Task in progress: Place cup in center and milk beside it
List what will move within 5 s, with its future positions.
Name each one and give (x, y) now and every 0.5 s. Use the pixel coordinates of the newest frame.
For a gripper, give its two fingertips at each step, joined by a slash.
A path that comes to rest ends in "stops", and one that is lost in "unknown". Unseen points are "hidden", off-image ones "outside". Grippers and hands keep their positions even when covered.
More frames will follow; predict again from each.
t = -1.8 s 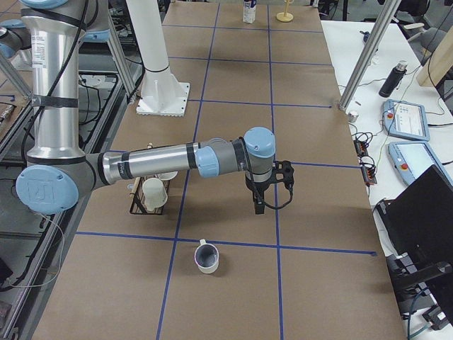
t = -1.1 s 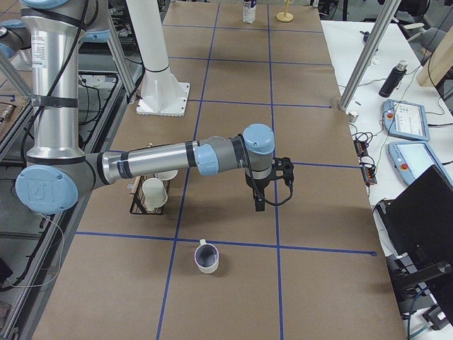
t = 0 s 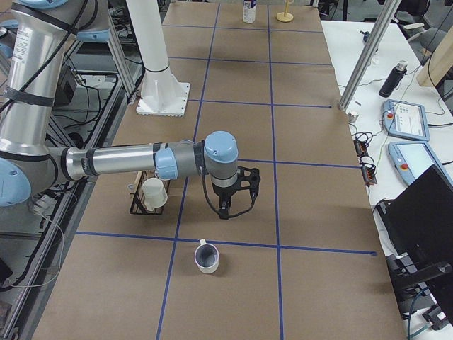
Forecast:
white cup with dark interior: (207, 258) (207, 258) (207, 258) (207, 258) (207, 258) (210, 255) (215, 250) (223, 239) (250, 194) (271, 152) (271, 117)
robot's right gripper: (229, 192)/(227, 215) (218, 230)/(217, 256) (209, 245)/(208, 272) (206, 251)/(205, 278) (207, 256)/(206, 281) (208, 257)/(208, 277) (210, 265)/(210, 266) (229, 240)/(229, 241) (271, 170)/(272, 170) (277, 111)/(277, 112) (273, 97)/(274, 97)

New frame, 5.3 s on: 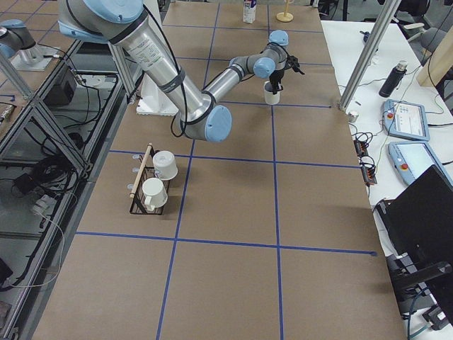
robot's left gripper: outside/(244, 2) outside/(244, 1) outside/(244, 1) outside outside outside outside outside stops
robot's right gripper: (274, 94)/(275, 94) (274, 94)/(274, 95) (273, 95)/(273, 96) (272, 89)/(276, 97) (280, 81)/(285, 94) (281, 92)/(286, 107) (283, 98)/(287, 113) (283, 105)/(288, 120) stops

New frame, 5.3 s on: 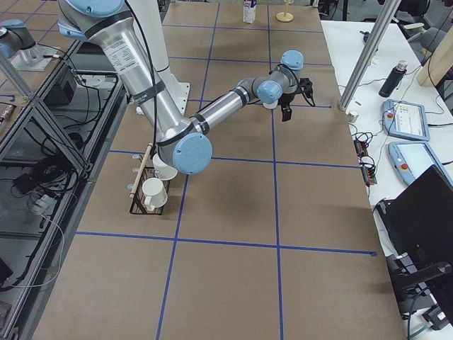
blue and white milk carton: (249, 10) (249, 10) (249, 10) (249, 10) (250, 10) (255, 10) (271, 22) (285, 35) (286, 55) (286, 71) (285, 74)
robot's left gripper: outside outside outside outside outside outside (267, 3)/(275, 3) (280, 23)/(289, 25) (279, 51)/(290, 53) (282, 58)/(293, 60) (281, 62)/(291, 64)
robot's right gripper: (280, 105)/(284, 121) (280, 105)/(284, 120) (279, 105)/(283, 120) (278, 105)/(282, 120) (278, 105)/(282, 120) (277, 106)/(281, 121) (274, 119)/(277, 136) (274, 142)/(275, 160) (272, 162)/(272, 181) (270, 168)/(270, 187) (270, 168)/(269, 188)

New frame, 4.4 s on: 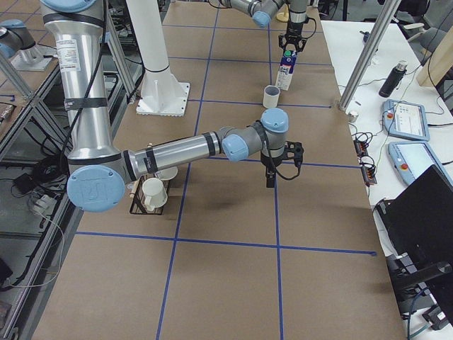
robot's left gripper: (282, 58)/(292, 60) (281, 61)/(291, 63) (279, 64)/(290, 66) (278, 60)/(293, 63) (278, 42)/(294, 44) (280, 23)/(286, 29) (279, 6)/(278, 14) (265, 2)/(262, 9) (258, 2)/(255, 8) (257, 3)/(254, 10) (259, 6)/(256, 11)
robot's right gripper: (270, 167)/(270, 186) (270, 168)/(269, 188) (270, 168)/(269, 188) (271, 167)/(271, 186) (273, 166)/(272, 186) (274, 165)/(274, 185) (275, 166)/(275, 186) (277, 173)/(279, 194) (272, 179)/(274, 201) (268, 178)/(270, 199) (263, 173)/(266, 193)

